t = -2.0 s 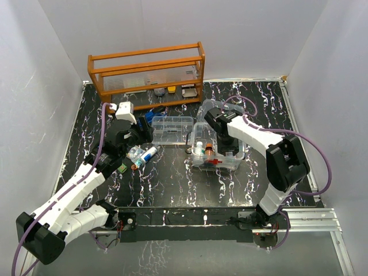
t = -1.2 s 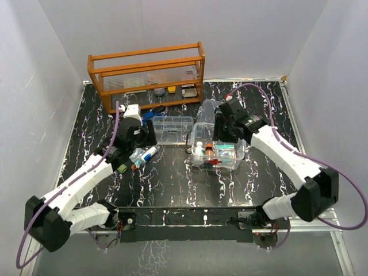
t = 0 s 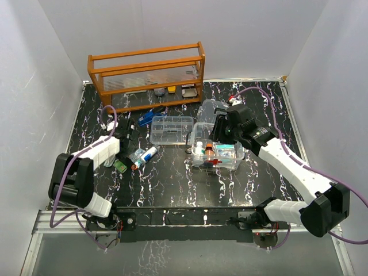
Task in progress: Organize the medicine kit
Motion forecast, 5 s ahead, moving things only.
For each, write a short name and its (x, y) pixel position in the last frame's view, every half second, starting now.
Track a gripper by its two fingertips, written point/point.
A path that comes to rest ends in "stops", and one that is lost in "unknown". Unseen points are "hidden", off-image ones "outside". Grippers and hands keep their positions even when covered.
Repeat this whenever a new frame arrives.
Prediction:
clear bag with teal header: (137, 156) (137, 155) (136, 149) (150, 145) (170, 144) (176, 143) (177, 144) (197, 135) (218, 129) (231, 136) (228, 141)
robot's left gripper: (126, 156)/(132, 151) (128, 153)/(130, 152) (128, 149)/(129, 149) (137, 131)/(138, 131) (167, 132)/(168, 132) (173, 137)/(174, 137) (171, 137)/(174, 136) (151, 136)/(166, 135) (137, 133)/(154, 133) (137, 134)/(154, 133) (140, 136)/(157, 136)
robot's right gripper: (210, 137)/(216, 137) (212, 135)/(218, 136) (211, 135)/(218, 136) (203, 135)/(210, 136) (188, 135)/(196, 136) (179, 141)/(185, 142) (179, 139)/(180, 140) (190, 132)/(191, 132) (221, 124)/(223, 125) (236, 131)/(237, 132) (229, 136)/(231, 137)

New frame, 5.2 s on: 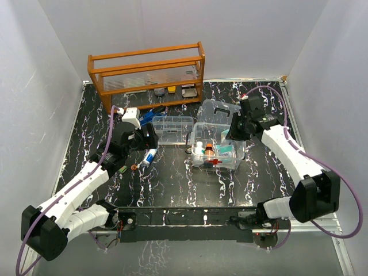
clear bag with teal header: (226, 142) (224, 148) (225, 153) (226, 150) (225, 150) (225, 152) (226, 154) (227, 154) (227, 153) (225, 150) (225, 149)
robot's right gripper: (227, 137)/(229, 137) (224, 145)/(226, 145) (227, 150)/(229, 151) (229, 144)/(233, 145) (222, 138)/(226, 138) (218, 140)/(224, 141) (222, 149)/(228, 149) (226, 158)/(229, 157) (224, 151)/(227, 151) (221, 141)/(227, 142) (220, 144)/(225, 144)

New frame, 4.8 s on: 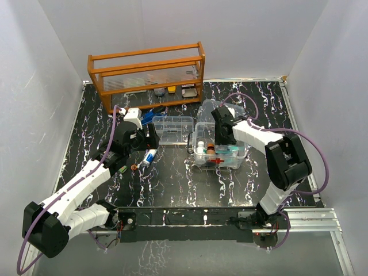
white and blue roll: (150, 156) (150, 156) (150, 156) (150, 156) (150, 156) (150, 156) (150, 156) (150, 157) (151, 154) (163, 149) (171, 149)
robot's left gripper: (141, 138)/(159, 137) (141, 138)/(159, 137) (141, 138)/(159, 137) (141, 138)/(159, 137) (141, 138)/(159, 137) (141, 138)/(159, 137) (144, 144)/(160, 144) (147, 157)/(157, 157) (150, 155)/(153, 155) (166, 143)/(168, 144) (173, 149)/(174, 150)
robot's right gripper: (220, 144)/(226, 144) (223, 144)/(224, 144) (224, 142)/(224, 142) (229, 149)/(230, 149) (228, 153)/(230, 153) (225, 146)/(232, 147) (216, 132)/(225, 133) (207, 128)/(215, 128) (205, 129)/(212, 130) (184, 136)/(193, 136) (172, 138)/(180, 137)

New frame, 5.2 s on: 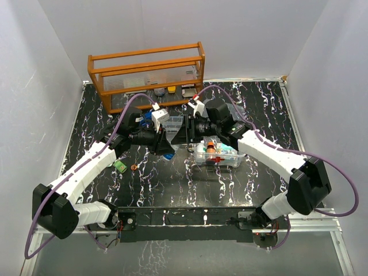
white and blue roll: (172, 150) (183, 141) (215, 122) (216, 132) (214, 133) (211, 133) (209, 135) (209, 136) (210, 136) (211, 138) (211, 139)
robot's left gripper: (173, 149)/(174, 150) (159, 135)/(172, 144) (133, 127)/(153, 128) (130, 128)/(149, 127) (133, 130)/(153, 130) stops
robot's right gripper: (172, 142)/(176, 141) (183, 132)/(185, 132) (221, 116)/(223, 117) (219, 127)/(222, 128) (216, 127)/(219, 128) (213, 126)/(215, 127) (211, 131)/(213, 131) (209, 132)/(211, 133) (212, 130)/(215, 131) (209, 132)/(217, 135) (218, 131)/(227, 134)

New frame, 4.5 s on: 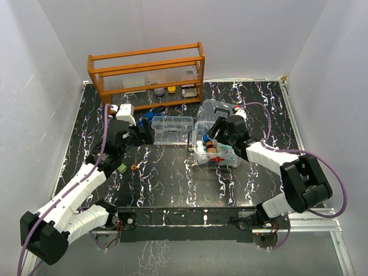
small round orange tin: (134, 167) (134, 167) (134, 167) (134, 167) (134, 167) (136, 166) (141, 164) stops
robot's left gripper: (135, 131)/(154, 130) (135, 131)/(154, 130) (136, 131)/(154, 131) (135, 134)/(154, 133) (123, 150)/(141, 144) (112, 168)/(128, 157) (119, 175)/(130, 169) (118, 173)/(128, 167) (120, 168)/(125, 164) (121, 163)/(128, 159) (119, 168)/(129, 162)
robot's right gripper: (209, 132)/(218, 135) (218, 131)/(226, 134) (213, 136)/(222, 139) (208, 135)/(217, 137) (213, 128)/(223, 131) (212, 129)/(221, 130) (198, 131)/(205, 130) (180, 140)/(186, 138) (172, 145)/(177, 144) (176, 144)/(181, 143) (179, 141)/(186, 141)

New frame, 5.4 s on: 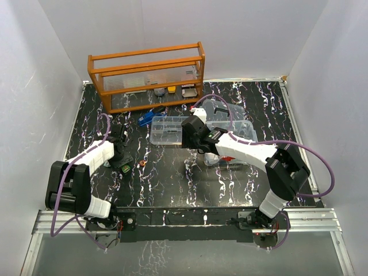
small green box: (124, 167) (128, 160) (154, 142) (174, 134) (185, 135) stops
robot's left gripper: (121, 168)/(128, 164) (124, 165)/(128, 163) (152, 135)/(157, 133) (176, 129)/(180, 129) (184, 133)/(188, 133) (183, 133)/(189, 133) (183, 133)/(191, 133) (158, 136)/(166, 135) (114, 152)/(129, 146) (104, 159)/(120, 150) (116, 163)/(124, 158)
robot's right gripper: (185, 142)/(193, 142) (183, 135)/(192, 135) (194, 129)/(204, 130) (203, 126)/(213, 128) (204, 126)/(214, 128) (204, 126)/(214, 128) (205, 127)/(215, 129) (205, 129)/(215, 131) (204, 130)/(214, 132) stops

